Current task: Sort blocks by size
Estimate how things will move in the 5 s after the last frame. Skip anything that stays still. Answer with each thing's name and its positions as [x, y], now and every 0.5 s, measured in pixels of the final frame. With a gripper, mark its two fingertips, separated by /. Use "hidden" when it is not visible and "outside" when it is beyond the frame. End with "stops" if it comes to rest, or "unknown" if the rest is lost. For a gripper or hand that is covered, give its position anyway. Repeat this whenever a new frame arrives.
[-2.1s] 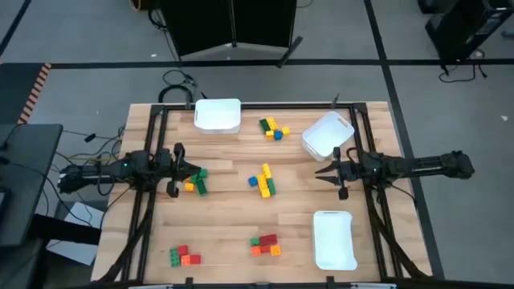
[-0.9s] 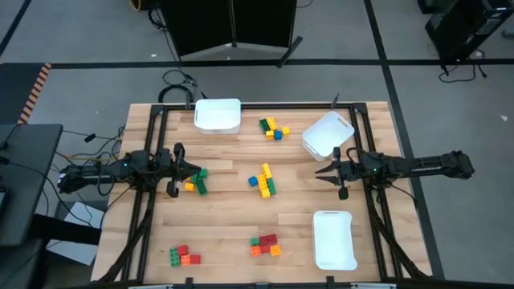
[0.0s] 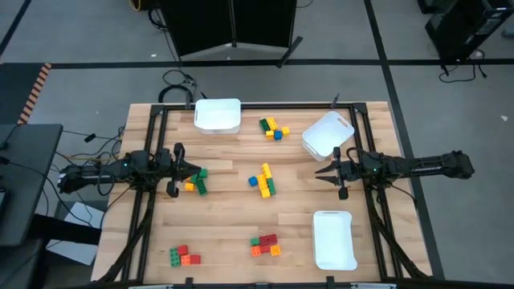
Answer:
robot's right gripper: [315, 177]/[315, 173] [315, 177]/[315, 173] [315, 177]/[315, 173] [315, 177]/[315, 172] [316, 173]/[316, 169] [307, 165]/[307, 164] [279, 154]/[280, 153] [267, 156]/[271, 153] [264, 165]/[272, 160] stops

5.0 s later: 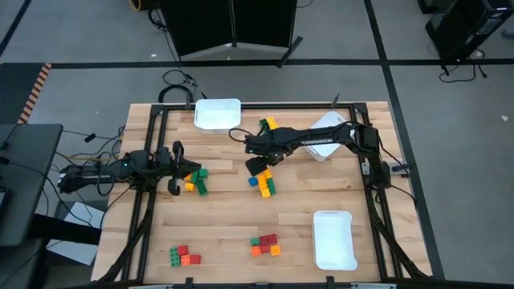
long yellow brick: [267, 170] [267, 170] [267, 170] [270, 171] [276, 169] [276, 159] [308, 130] [328, 130] [328, 137] [326, 138] [324, 138]
robot's right gripper: [261, 166]/[269, 162] [259, 168]/[271, 162] [261, 168]/[272, 162] [266, 171]/[275, 166] [269, 171]/[273, 169] [267, 156]/[271, 154] [301, 123]/[306, 121] [321, 128]/[325, 127] [320, 136]/[324, 135] stops

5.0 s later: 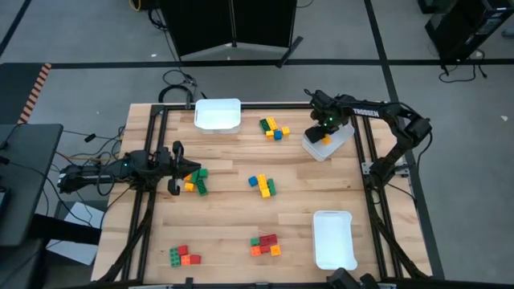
robot's left gripper: [201, 165]/[201, 168] [201, 165]/[201, 168] [201, 165]/[201, 168] [201, 165]/[201, 168] [201, 165]/[201, 168] [200, 164]/[200, 166] [196, 157]/[196, 159] [198, 148]/[198, 150] [206, 149]/[207, 155] [209, 150]/[209, 160] [214, 157]/[216, 167]
robot's right gripper: [318, 137]/[324, 134] [322, 132]/[329, 129] [325, 127]/[332, 124] [323, 132]/[329, 128] [306, 155]/[312, 149] [296, 177]/[302, 172] [292, 181]/[299, 177] [291, 177]/[298, 172] stops

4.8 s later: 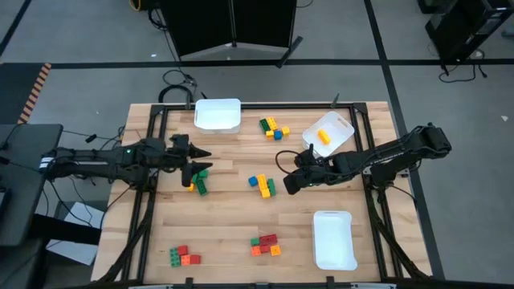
robot's left gripper: [212, 155]/[213, 164] [211, 154]/[214, 166] [211, 161]/[212, 172] [211, 164]/[211, 174] [209, 166]/[209, 177] [205, 167]/[204, 177] [205, 169]/[204, 175] [207, 164]/[208, 170] [219, 142]/[224, 147] [212, 111]/[219, 113] [216, 114]/[223, 115]
robot's right gripper: [288, 176]/[295, 172] [288, 174]/[295, 169] [288, 174]/[295, 169] [288, 174]/[294, 169] [288, 174]/[294, 169] [287, 174]/[294, 169] [287, 174]/[294, 169] [287, 174]/[293, 168] [285, 174]/[291, 169] [279, 174]/[285, 169] [276, 173]/[282, 169]

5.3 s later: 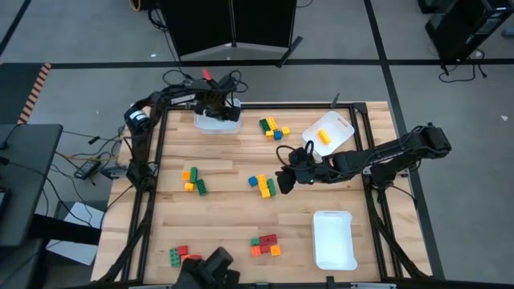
robot's left gripper: [219, 117]/[225, 119] [221, 115]/[227, 116] [220, 115]/[228, 117] [222, 110]/[230, 112] [223, 111]/[230, 117] [240, 146]/[243, 156] [229, 181]/[232, 189] [224, 180]/[226, 190] [220, 181]/[221, 192] [213, 179]/[213, 190] [208, 182]/[207, 193]
robot's right gripper: [276, 173]/[282, 169] [276, 173]/[282, 169] [276, 173]/[282, 168] [275, 173]/[281, 168] [275, 173]/[281, 168] [275, 178]/[280, 171] [276, 184]/[280, 176] [277, 190]/[280, 179] [277, 192]/[282, 179] [273, 204]/[277, 189] [257, 221]/[262, 205]

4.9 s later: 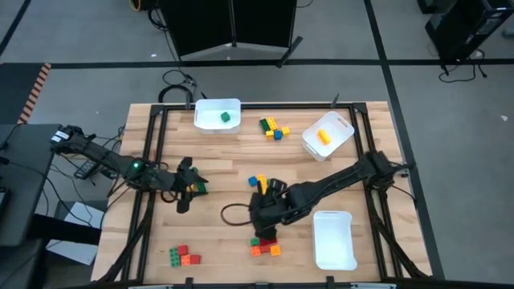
robot's right gripper: [259, 218]/[263, 202] [256, 230]/[260, 215] [257, 247]/[258, 231] [254, 249]/[253, 234] [253, 244]/[253, 233] [255, 243]/[255, 235] [250, 239]/[250, 234] [241, 215]/[243, 210] [280, 189]/[285, 185] [324, 213]/[330, 212] [328, 234]/[333, 233]

